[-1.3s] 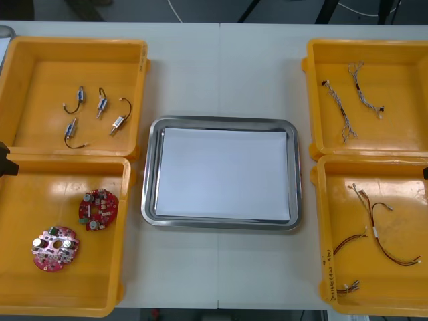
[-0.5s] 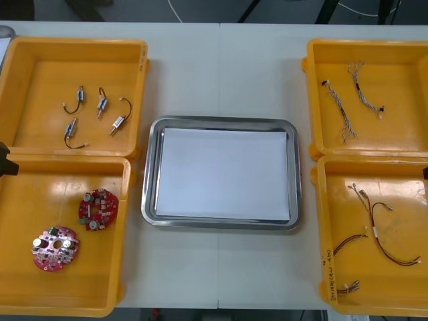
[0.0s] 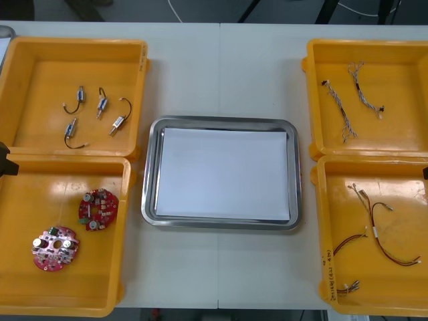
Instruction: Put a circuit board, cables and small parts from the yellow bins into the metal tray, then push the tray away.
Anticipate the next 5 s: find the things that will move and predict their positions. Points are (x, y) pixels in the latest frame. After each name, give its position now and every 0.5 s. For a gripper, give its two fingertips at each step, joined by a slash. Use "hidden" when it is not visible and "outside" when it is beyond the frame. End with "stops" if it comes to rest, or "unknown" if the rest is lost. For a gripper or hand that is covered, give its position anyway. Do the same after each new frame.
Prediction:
robot's left gripper: (15, 172)/outside (15, 172)/outside (15, 172)/outside (15, 172)/outside (15, 172)/outside (15, 172)/outside (15, 172)/outside (15, 172)/outside (22, 178)/outside (25, 197)/(0, 197) (37, 215)/(14, 214)
robot's right gripper: (425, 176)/outside (425, 176)/outside (425, 176)/outside (425, 176)/outside (425, 176)/outside (425, 176)/outside (425, 176)/outside (425, 176)/outside (426, 175)/outside (416, 180)/outside (399, 196)/(422, 198)

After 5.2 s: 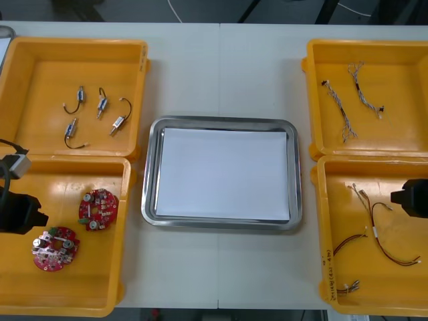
round red circuit board: (55, 248) (55, 248) (55, 248) (55, 248) (53, 249) (53, 248) (45, 251) (43, 235) (82, 199) (128, 196) (165, 193)
red and black cable with white label: (377, 229) (377, 229) (377, 229) (377, 229) (377, 229) (378, 230) (386, 230) (419, 220) hidden hidden (427, 167)
robot's left gripper: (44, 222)/(22, 220) (44, 232)/(22, 231) (45, 237)/(24, 234) (50, 242)/(30, 239) (49, 243)/(29, 240) (43, 240)/(37, 239) (37, 244)/(31, 243) (32, 227)/(25, 225) (70, 192)/(63, 191) (118, 187)/(111, 185) (154, 186)/(147, 185)
robot's right gripper: (392, 198)/(414, 199) (377, 214)/(399, 213) (372, 232)/(394, 231) (365, 240)/(387, 238) (364, 241)/(385, 239) (374, 242)/(375, 242) (379, 240)/(379, 240) (418, 226)/(418, 226) outside outside outside

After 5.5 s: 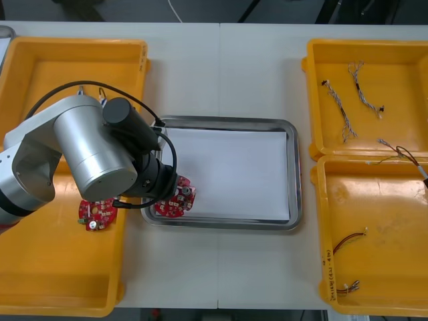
red and black cable with white label: (420, 169) (420, 169) (420, 169) (420, 169) (390, 168) (353, 166) (316, 164) (259, 169) (239, 172) (237, 188) (239, 192)
robot's left gripper: (164, 189)/(157, 188) (169, 188)/(162, 187) (171, 189)/(164, 188) (180, 189)/(160, 186) (179, 185)/(157, 181) (145, 156)/(121, 157) (101, 136)/(79, 136) (79, 118)/(58, 118) (66, 120)/(44, 119) (66, 113)/(45, 114) (74, 123)/(54, 120)
robot's right gripper: (427, 184)/(427, 184) (426, 184)/(427, 184) (427, 184)/(427, 184) (427, 184)/(427, 184) (425, 183)/(426, 183) (383, 173)/(384, 173) (320, 169)/(320, 169) (263, 172)/(263, 172) (244, 173)/(244, 172) (245, 189)/(245, 188) (248, 195)/(248, 195)

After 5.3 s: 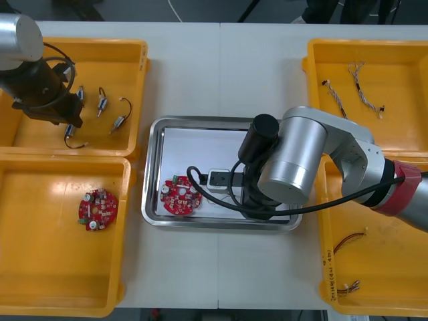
small solenoid with black wire: (72, 133) (72, 133) (72, 132) (72, 129) (72, 126) (70, 115) (74, 107) (100, 108) (135, 125) (171, 141) (173, 149)
robot's left gripper: (81, 127)/(62, 124) (81, 133)/(62, 130) (86, 132)/(68, 129) (82, 127)/(76, 127) (82, 127)/(76, 127) (80, 110)/(74, 108) (86, 99)/(80, 97) (106, 101)/(99, 100) (149, 116)/(142, 115) (174, 133)/(167, 133) (177, 142)/(171, 143)
robot's right gripper: (248, 199)/(248, 199) (248, 208)/(250, 192) (247, 207)/(249, 187) (254, 194)/(257, 173) (257, 191)/(260, 170) (281, 171)/(287, 149) (311, 131)/(326, 112) (355, 116)/(375, 101) (374, 119)/(395, 109) (371, 95)/(393, 89) (367, 73)/(387, 70)

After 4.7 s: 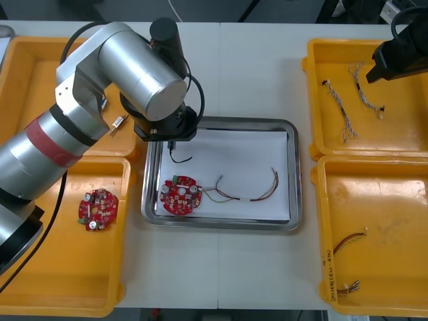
twisted blue and white cable: (361, 90) (361, 90) (361, 90) (361, 90) (361, 90) (361, 90) (361, 90) (361, 90) (361, 90) (365, 86) (369, 82)
robot's left gripper: (178, 137)/(172, 137) (176, 141)/(170, 142) (183, 140)/(164, 142) (195, 140)/(175, 141) (174, 126)/(152, 127) (129, 109)/(106, 108) (99, 101)/(76, 101) (86, 93)/(65, 92) (83, 88)/(63, 89) (85, 91)/(65, 91) (93, 95)/(74, 96)
robot's right gripper: (368, 83)/(389, 78) (366, 71)/(387, 69) (366, 70)/(385, 67) (363, 77)/(382, 74) (364, 79)/(384, 76) (359, 77)/(378, 74) (354, 77)/(373, 75) (351, 93)/(369, 92) (350, 95)/(367, 95) (357, 95)/(359, 95) (361, 92)/(361, 92)

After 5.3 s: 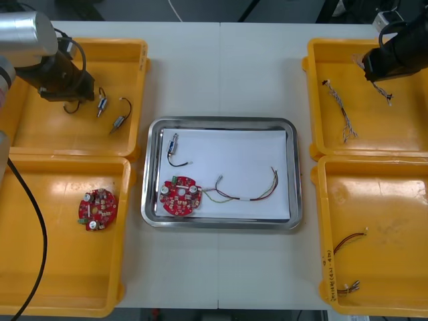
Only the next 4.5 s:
twisted blue and white cable: (372, 79) (392, 68) (399, 55) (347, 76) (296, 98) (254, 121) (234, 141) (240, 146) (245, 148) hidden
small solenoid with black wire: (78, 100) (79, 100) (80, 99) (81, 88) (81, 76) (84, 70) (88, 70) stops
robot's left gripper: (94, 99)/(76, 100) (90, 98)/(83, 98) (91, 98)/(85, 98) (89, 82)/(82, 82) (91, 71)/(84, 69) (96, 68)/(88, 67) (98, 69)/(90, 69) (98, 70)/(91, 69) stops
robot's right gripper: (366, 80)/(367, 80) (386, 70)/(386, 70) (395, 57)/(395, 57) (350, 59)/(350, 59) (290, 95)/(290, 94) (247, 119)/(247, 119) (234, 145)/(234, 145) (242, 151)/(242, 151) (245, 163)/(248, 144) (247, 161)/(249, 141)

